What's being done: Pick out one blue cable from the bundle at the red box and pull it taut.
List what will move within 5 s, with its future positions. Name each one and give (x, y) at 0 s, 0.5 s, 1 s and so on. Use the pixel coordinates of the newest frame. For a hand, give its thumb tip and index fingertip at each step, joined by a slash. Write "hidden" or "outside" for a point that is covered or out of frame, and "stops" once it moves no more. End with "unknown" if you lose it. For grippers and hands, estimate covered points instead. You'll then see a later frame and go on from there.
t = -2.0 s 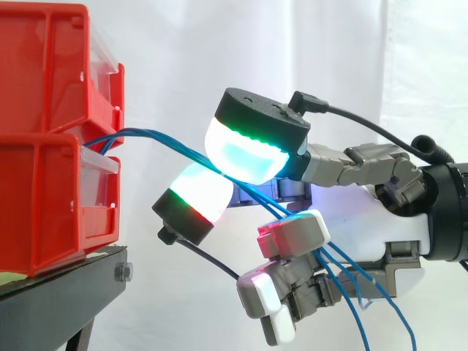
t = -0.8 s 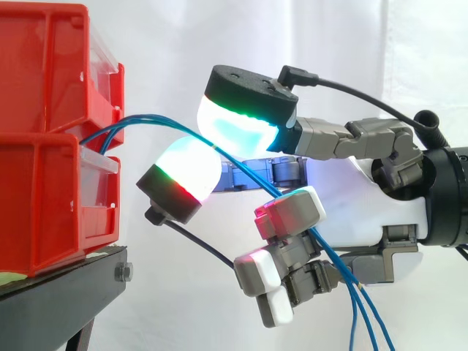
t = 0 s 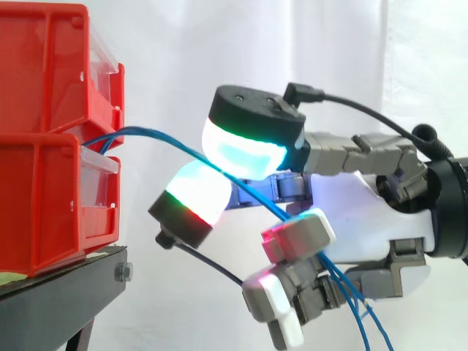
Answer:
blue cable bundle: (252, 192) (250, 209) (254, 202) (257, 203) (260, 208) (262, 211) (265, 209) (268, 206) (278, 215) (265, 192) (268, 200)
five-fingered robot hand: (227, 168)/(212, 169) (238, 195)/(221, 193) (247, 190)/(228, 188) (251, 192)/(231, 189) (254, 197)/(234, 193) (255, 200)/(237, 196) (252, 195)/(235, 194) (249, 190)/(233, 192) (238, 197)/(222, 181) (233, 152)/(224, 178) (228, 175)/(224, 180)

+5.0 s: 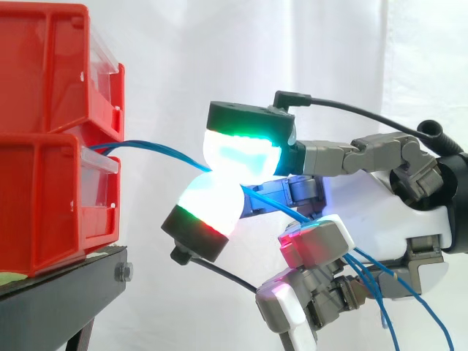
blue cable bundle: (268, 200) (266, 196) (266, 191) (265, 185) (265, 178) (266, 172) (266, 171) (269, 175) (268, 174) stops
five-fingered robot hand: (228, 175)/(224, 180) (226, 161)/(220, 184) (224, 153)/(216, 175) (223, 146)/(211, 163) (222, 140)/(211, 155) (224, 138)/(212, 148) (227, 130)/(212, 146) (231, 148)/(214, 149) (229, 147)/(215, 150) (227, 142)/(216, 149) (230, 145)/(221, 149)

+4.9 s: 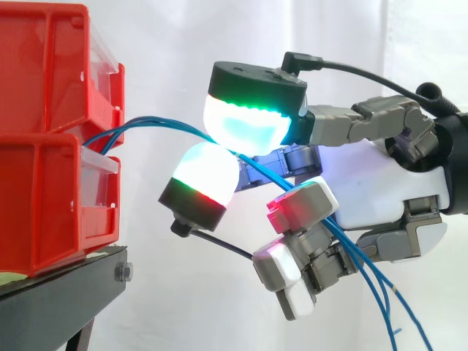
blue cable bundle: (268, 173) (266, 165) (267, 169) (268, 170) (267, 167) (263, 157) (264, 158) (264, 163) (266, 168) (269, 176) (267, 169)
five-fingered robot hand: (229, 146)/(218, 151) (235, 139)/(229, 146) (236, 128)/(220, 147) (225, 138)/(219, 148) (226, 135)/(219, 144) (229, 125)/(222, 130) (231, 130)/(222, 132) (228, 131)/(220, 138) (227, 136)/(220, 145) (227, 145)/(220, 153) (230, 139)/(222, 144)

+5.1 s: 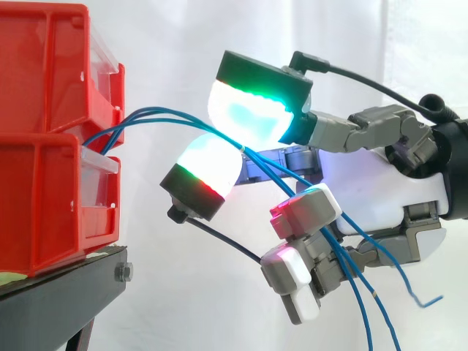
blue cable bundle: (266, 167) (268, 169) (265, 178) (265, 183) (265, 175) (265, 175) (267, 181) (261, 181) (263, 188) (265, 183) (261, 175)
five-fingered robot hand: (231, 137)/(223, 142) (235, 140)/(225, 144) (266, 190)/(233, 140) (263, 180)/(230, 147) (262, 162)/(227, 154) (245, 128)/(217, 156) (235, 156)/(220, 158) (240, 162)/(225, 155) (259, 179)/(229, 149) (259, 174)/(229, 137) (258, 167)/(226, 121)

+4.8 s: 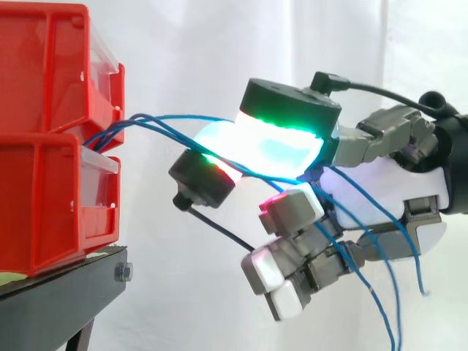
blue cable bundle: (266, 178) (259, 171) (268, 168) (263, 163) (262, 165) (260, 166) (260, 165) (260, 160) (264, 164) (268, 168) (269, 166)
five-fingered robot hand: (256, 167)/(228, 129) (255, 154)/(221, 118) (232, 110)/(211, 139) (226, 129)/(214, 139) (232, 136)/(215, 141) (239, 143)/(215, 143) (245, 147)/(217, 141) (250, 146)/(223, 134) (253, 150)/(227, 138) (257, 154)/(232, 142) (260, 152)/(235, 139)

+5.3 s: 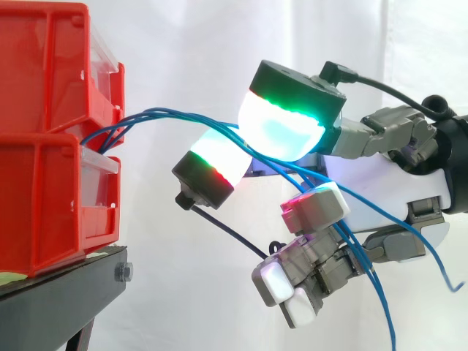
blue cable bundle: (269, 162) (267, 160) (265, 159) (263, 159) (263, 162) (260, 167) (259, 169) (258, 177) (259, 169) (259, 160) (260, 154)
five-fingered robot hand: (261, 149)/(237, 135) (263, 149)/(237, 136) (266, 149)/(238, 137) (268, 147)/(236, 137) (266, 137)/(226, 139) (255, 133)/(222, 144) (246, 148)/(225, 147) (260, 171)/(227, 156) (271, 171)/(230, 150) (283, 170)/(233, 144) (292, 170)/(236, 139)

